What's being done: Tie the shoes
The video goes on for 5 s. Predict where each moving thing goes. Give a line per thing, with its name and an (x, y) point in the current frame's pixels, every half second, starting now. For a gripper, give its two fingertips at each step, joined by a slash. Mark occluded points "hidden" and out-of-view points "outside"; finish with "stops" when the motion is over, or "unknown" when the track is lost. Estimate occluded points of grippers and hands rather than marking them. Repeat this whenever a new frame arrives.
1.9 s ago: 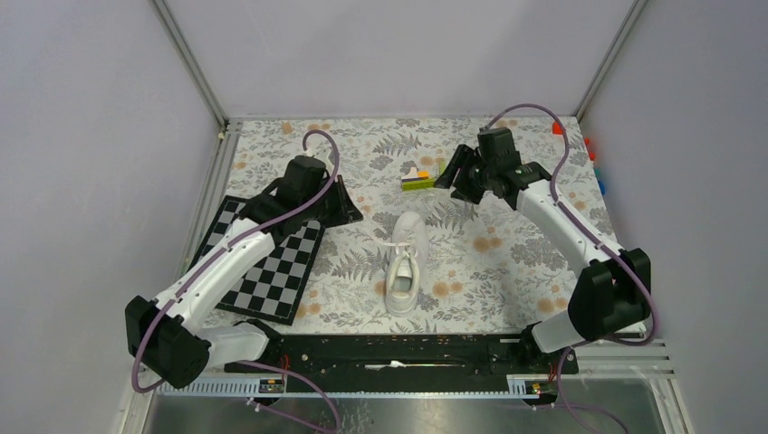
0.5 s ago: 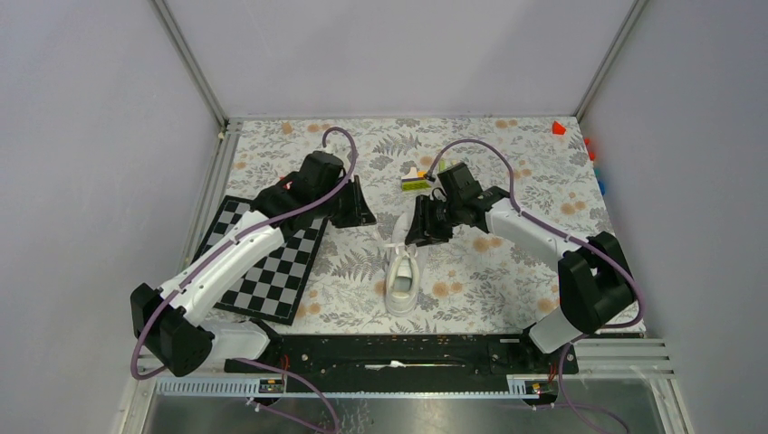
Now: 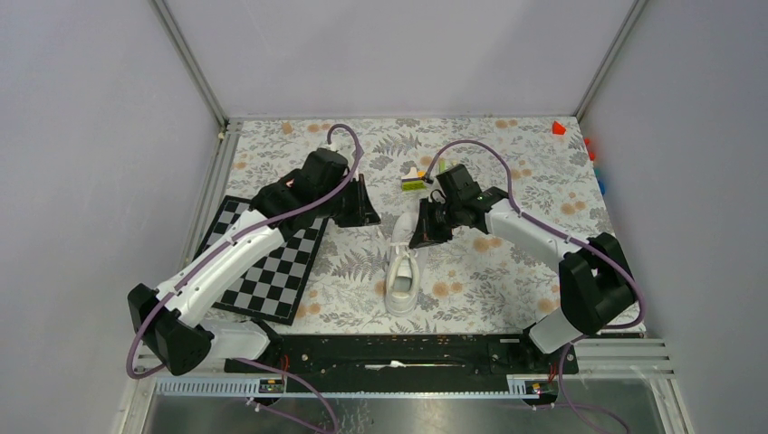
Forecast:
robot's left gripper: (379, 220)/(379, 220) (386, 229)/(386, 229) (387, 230)/(388, 230) (393, 241)/(394, 241) (397, 241)/(397, 241) (397, 241)/(397, 241) (404, 246)/(405, 246) (403, 255)/(403, 255) (410, 252)/(410, 252) stops

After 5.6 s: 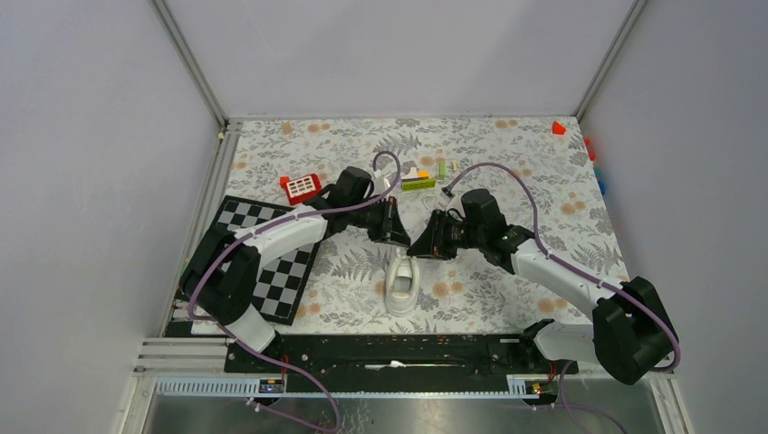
robot's right gripper: (407, 253)/(410, 254) (405, 251)/(414, 255) (422, 243)/(436, 249) (435, 242)/(441, 246) (420, 243)/(424, 247) (417, 244)/(419, 248) (413, 244)/(416, 248) (410, 244)/(411, 245) stops

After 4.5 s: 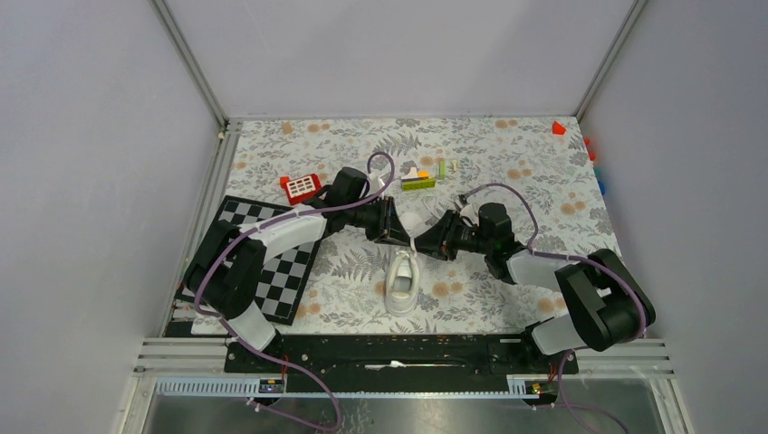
robot's left gripper: (409, 244)/(412, 243) (411, 243)/(412, 243) (412, 241)/(412, 241) (416, 236)/(416, 236) (414, 238)/(414, 238) (407, 244)/(411, 241) (398, 245)/(412, 239) (413, 246)/(423, 244) (415, 247)/(417, 247) (409, 244)/(409, 244) (396, 247)/(396, 247)

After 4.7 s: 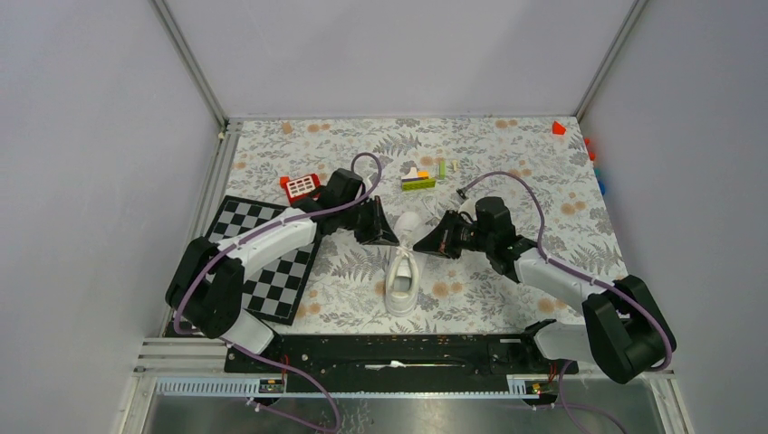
robot's right gripper: (414, 247)/(414, 247) (418, 256)/(418, 256) (414, 245)/(423, 247) (413, 246)/(421, 247) (427, 246)/(427, 246) (429, 255)/(438, 257) (414, 240)/(424, 240) (416, 243)/(416, 243) (440, 252)/(440, 252) (441, 265)/(450, 265) (423, 242)/(433, 242)

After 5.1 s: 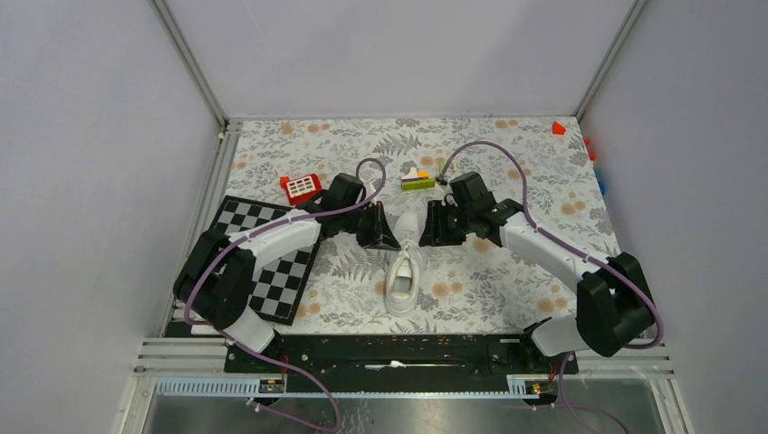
robot's left gripper: (400, 248)/(400, 248) (400, 248)/(400, 248) (400, 248)/(400, 248) (400, 248)/(400, 248) (400, 248)/(400, 248) (400, 249)/(400, 248) (399, 249)/(399, 249) (399, 250)/(399, 250) (390, 252)/(395, 252) (398, 200)/(417, 202) (414, 225)/(433, 234)
robot's right gripper: (420, 243)/(430, 243) (410, 244)/(421, 243) (419, 241)/(419, 241) (424, 245)/(432, 244) (412, 244)/(422, 241) (408, 243)/(413, 241) (418, 237)/(418, 237) (437, 242)/(437, 242) (473, 236)/(473, 236) (480, 244)/(480, 244) (478, 252)/(478, 252)

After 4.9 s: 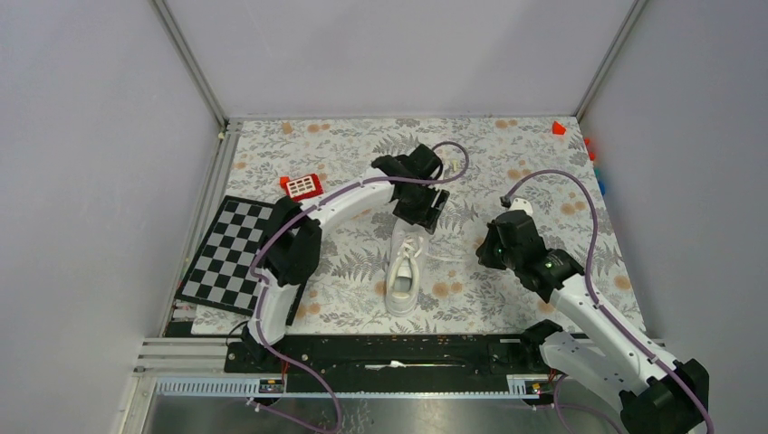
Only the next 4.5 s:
robot's left gripper: (413, 223)/(432, 231) (416, 226)/(427, 232) (419, 228)/(421, 229) (418, 228)/(423, 231) (417, 229)/(419, 231) (409, 223)/(409, 223) (371, 199)/(371, 199) (352, 215)/(352, 215) (335, 252)/(335, 252) (348, 214)/(348, 214)
robot's right gripper: (478, 251)/(478, 251) (478, 252)/(478, 252) (478, 253)/(478, 253) (478, 253)/(478, 253) (478, 254)/(478, 254) (479, 253)/(479, 253) (481, 245)/(481, 245) (493, 218)/(493, 218) (500, 241)/(500, 241) (501, 238)/(501, 238)

